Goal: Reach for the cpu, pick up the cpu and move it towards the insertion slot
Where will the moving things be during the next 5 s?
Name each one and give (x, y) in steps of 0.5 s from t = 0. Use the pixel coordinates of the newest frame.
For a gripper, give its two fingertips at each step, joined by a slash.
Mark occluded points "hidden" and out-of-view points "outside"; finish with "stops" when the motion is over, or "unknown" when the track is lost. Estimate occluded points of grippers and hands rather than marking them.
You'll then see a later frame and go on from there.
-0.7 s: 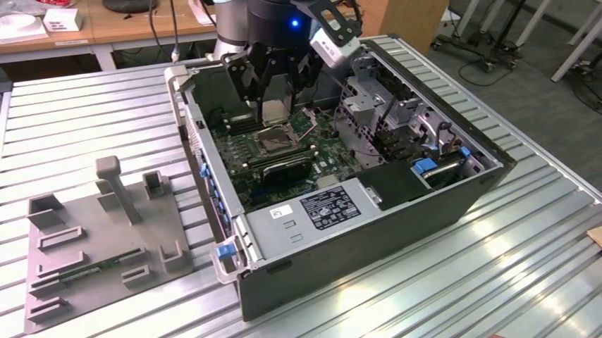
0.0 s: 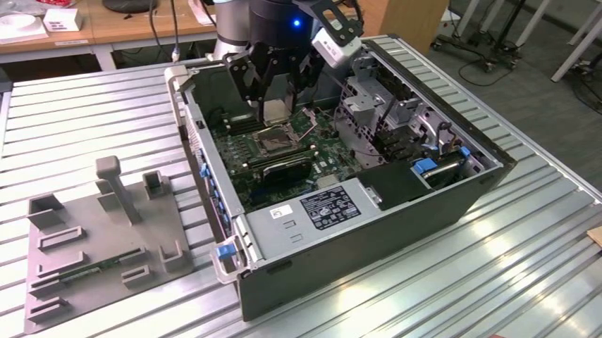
square silver CPU: (276, 111) (278, 111) (281, 110) (286, 109) (288, 109) (290, 108) (292, 108) (293, 107) (290, 104) (287, 101) (285, 99)
black robot gripper: (261, 121)/(292, 114) (263, 121)/(294, 113) (267, 120)/(297, 112) (271, 119)/(301, 111) (273, 119)/(303, 111) (275, 118)/(305, 110) (277, 118)/(308, 110) (278, 117)/(309, 109) (275, 113)/(306, 106) (273, 110)/(303, 103) (271, 108)/(301, 101)

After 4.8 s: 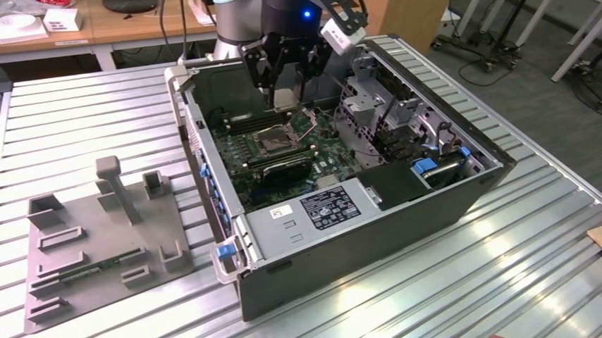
square silver CPU: (285, 99) (285, 98) (285, 98) (286, 98) (286, 98) (285, 97) (284, 95) (281, 92) (280, 90) stops
black robot gripper: (271, 108)/(301, 101) (271, 108)/(301, 101) (272, 108)/(301, 101) (272, 107)/(302, 101) (273, 107)/(302, 100) (272, 106)/(301, 100) (271, 104)/(299, 98) (269, 100)/(296, 94) (267, 97)/(294, 92) stops

